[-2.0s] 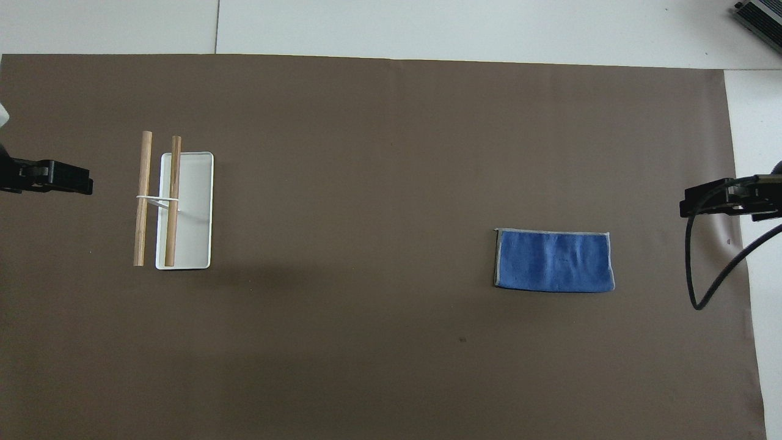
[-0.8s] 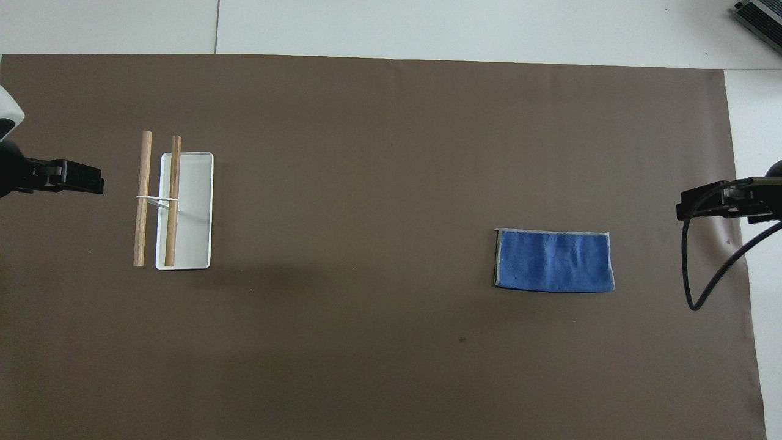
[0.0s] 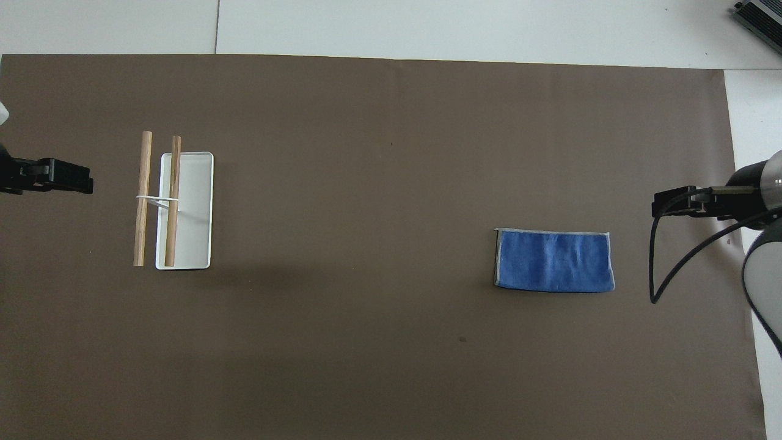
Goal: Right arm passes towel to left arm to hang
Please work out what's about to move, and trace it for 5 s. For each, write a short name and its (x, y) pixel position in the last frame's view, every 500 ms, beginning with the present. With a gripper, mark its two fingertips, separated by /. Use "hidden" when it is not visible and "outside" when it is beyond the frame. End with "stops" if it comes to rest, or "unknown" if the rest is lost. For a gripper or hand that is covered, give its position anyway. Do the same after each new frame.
blue towel: (555, 260) (555, 260) (555, 260) (554, 260) (551, 258) (547, 252) (532, 224) (504, 191) (478, 168) (404, 158) (361, 163)
robot's left gripper: (86, 185)/(20, 186) (86, 185)/(20, 186) (86, 185)/(20, 186) (86, 185)/(20, 186) (86, 185)/(20, 186) (86, 185)/(20, 186) (85, 185)/(19, 186) (96, 185)/(31, 185) (106, 186)/(41, 185) (153, 150)/(103, 174) (205, 92)/(190, 147)
robot's right gripper: (718, 212)/(657, 209) (644, 220)/(595, 220) (605, 235)/(562, 236) (600, 249)/(558, 249) (594, 254)/(556, 254) (574, 248)/(570, 248) (558, 217)/(556, 217) (524, 181)/(523, 180) (490, 156)/(489, 154) (423, 137)/(423, 135) (385, 148)/(385, 145)

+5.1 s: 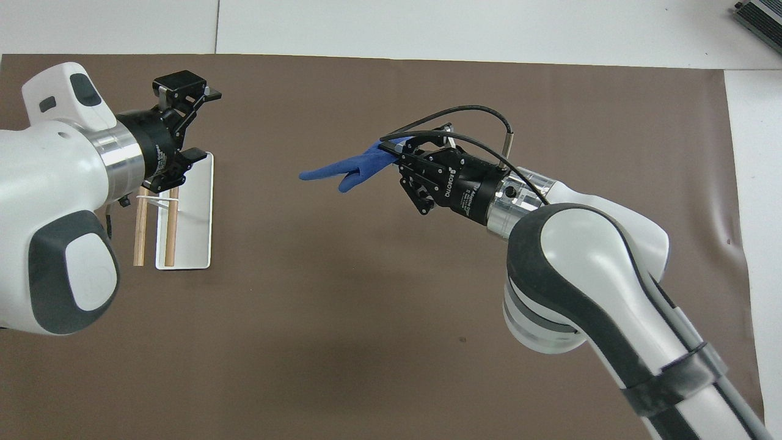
blue towel: (357, 164) (346, 148) (341, 144) (341, 144) (293, 166) (234, 154) (155, 167) (136, 178) (148, 185) (150, 187) (156, 189)
robot's left gripper: (214, 93)/(202, 148) (292, 121)/(279, 174) (308, 128)/(297, 177) (292, 138)/(291, 142) (266, 129)/(266, 131) (193, 118)/(192, 119) (96, 146)/(96, 148) (48, 156)/(48, 157) (76, 163)/(76, 164) (85, 163)/(84, 164) (69, 126)/(53, 160)
robot's right gripper: (380, 150)/(380, 147) (374, 140)/(375, 137) (366, 134)/(367, 132) (366, 134)/(368, 132) (380, 145)/(390, 116) (440, 162)/(427, 121) (496, 152)/(461, 133) (543, 152)/(498, 149) (603, 170)/(553, 166) (657, 194)/(599, 187) (736, 207)/(672, 197)

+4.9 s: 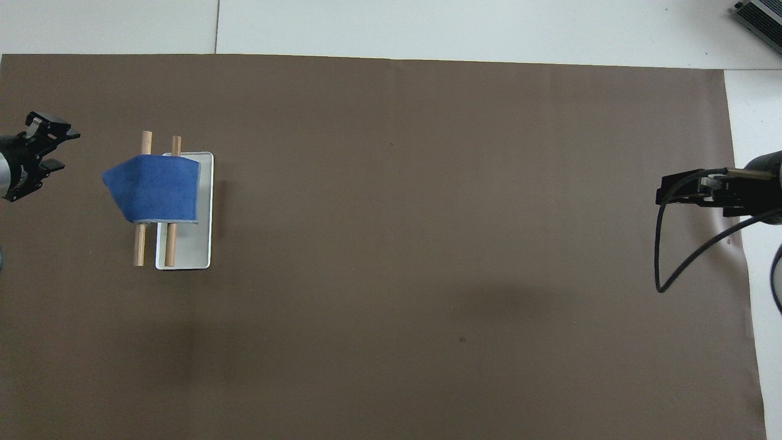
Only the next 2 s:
robot's left gripper: (70, 132)/(56, 160) (61, 112)/(39, 159) (82, 102)/(45, 152) (83, 153)/(18, 178) (58, 178)/outside
robot's right gripper: (726, 208)/(662, 197) (740, 201)/(674, 193) (737, 207)/(671, 199) stops

